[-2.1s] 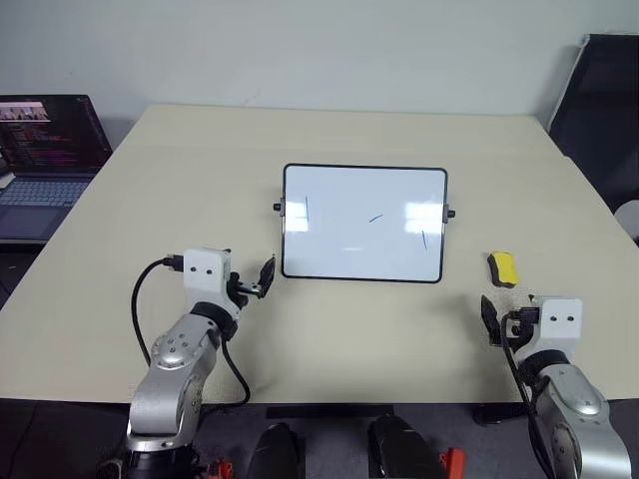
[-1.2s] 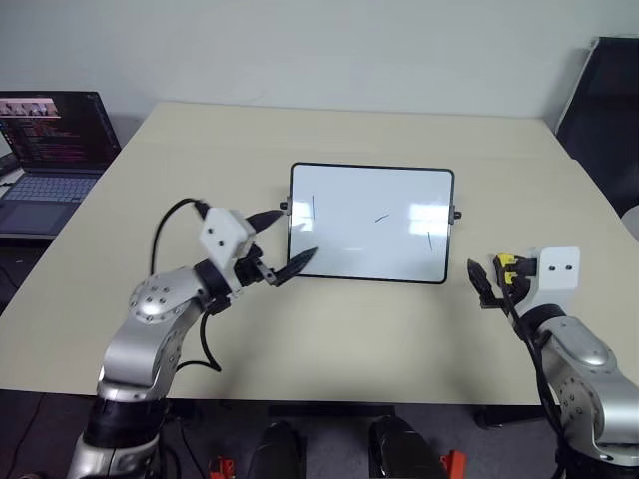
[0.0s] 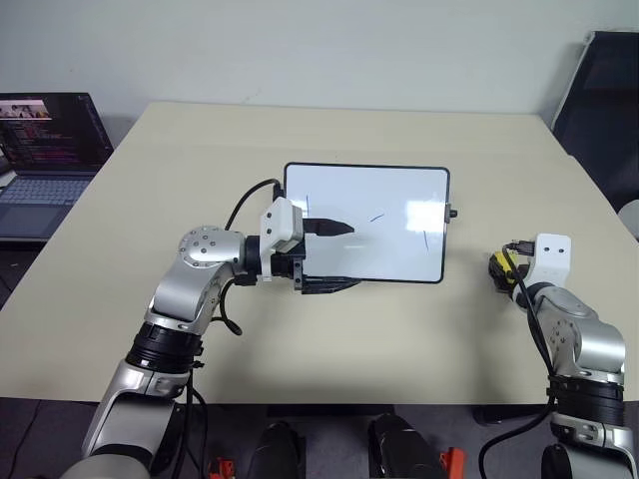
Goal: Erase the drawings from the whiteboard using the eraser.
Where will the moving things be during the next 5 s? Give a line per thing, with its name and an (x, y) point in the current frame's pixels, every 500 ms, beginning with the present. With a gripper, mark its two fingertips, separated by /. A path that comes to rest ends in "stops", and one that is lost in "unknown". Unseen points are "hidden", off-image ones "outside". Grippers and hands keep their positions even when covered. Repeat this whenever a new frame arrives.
yellow and black eraser: (504, 269) (511, 266) (456, 255) (440, 235) (441, 253) (439, 256) (436, 255) (428, 237) (413, 253) (411, 240) (391, 216)
left gripper: (355, 231)/(362, 280) (329, 246)/(340, 291) (326, 246)/(341, 290) (347, 225)/(361, 271) (350, 226)/(364, 270) (339, 231)/(353, 275) (330, 236)/(344, 279) (332, 237)/(346, 279) (294, 226)/(321, 256) (261, 221)/(296, 245) (263, 212)/(299, 235)
right gripper: (490, 266)/(518, 267) (496, 258)/(519, 259) (438, 249)/(462, 242) (425, 233)/(445, 224) (429, 256)/(446, 243) (427, 258)/(443, 245) (423, 257)/(440, 244) (416, 239)/(433, 228) (394, 250)/(416, 241) (392, 236)/(413, 228) (375, 213)/(396, 204)

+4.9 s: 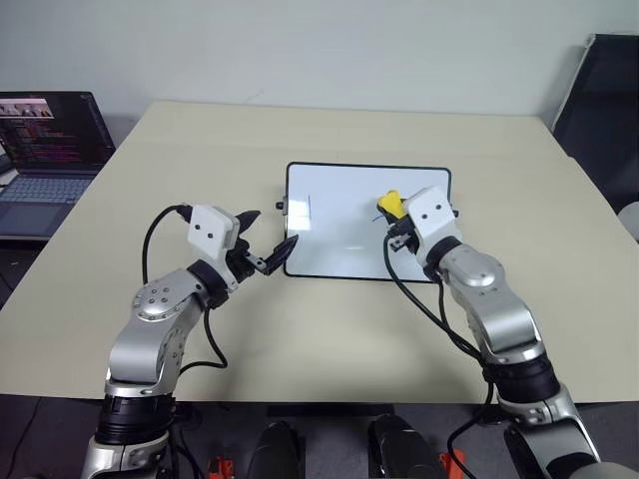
yellow and black eraser: (394, 210) (377, 241) (380, 235) (382, 228) (380, 236) (379, 252) (364, 242) (323, 202) (309, 217) (314, 208) (320, 197)
left gripper: (262, 212)/(299, 235) (267, 215)/(303, 238) (268, 215)/(304, 239) (269, 215)/(304, 239) (256, 218)/(293, 239) (229, 223)/(269, 240) (226, 221)/(266, 238) (240, 215)/(279, 235) (244, 217)/(284, 237) (248, 217)/(286, 238) (251, 217)/(289, 238)
right gripper: (377, 206)/(399, 198) (366, 244)/(384, 232) (369, 239)/(385, 226) (371, 233)/(387, 219) (362, 235)/(382, 223) (357, 249)/(376, 238) (341, 239)/(361, 227) (311, 206)/(326, 193) (302, 225)/(310, 207) (306, 215)/(314, 198) (312, 205)/(319, 187)

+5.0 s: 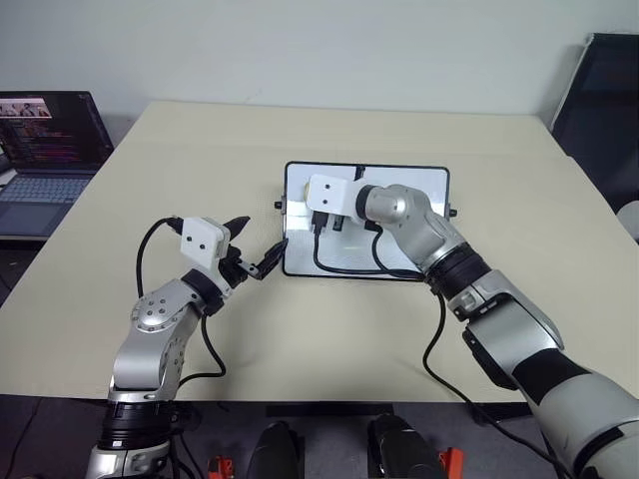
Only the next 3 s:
yellow and black eraser: (319, 197) (323, 203) (428, 222) (491, 254) (504, 265) (507, 267) (509, 270)
left gripper: (251, 218)/(289, 238) (264, 210)/(300, 234) (333, 200)/(360, 237) (406, 230)/(418, 276) (384, 238)/(399, 280) (318, 237)/(344, 267) (251, 237)/(290, 254)
right gripper: (312, 205)/(318, 187) (312, 210)/(323, 194) (409, 218)/(433, 212) (474, 245)/(499, 243) (481, 259)/(512, 258) (473, 268)/(512, 267) (466, 278)/(512, 277)

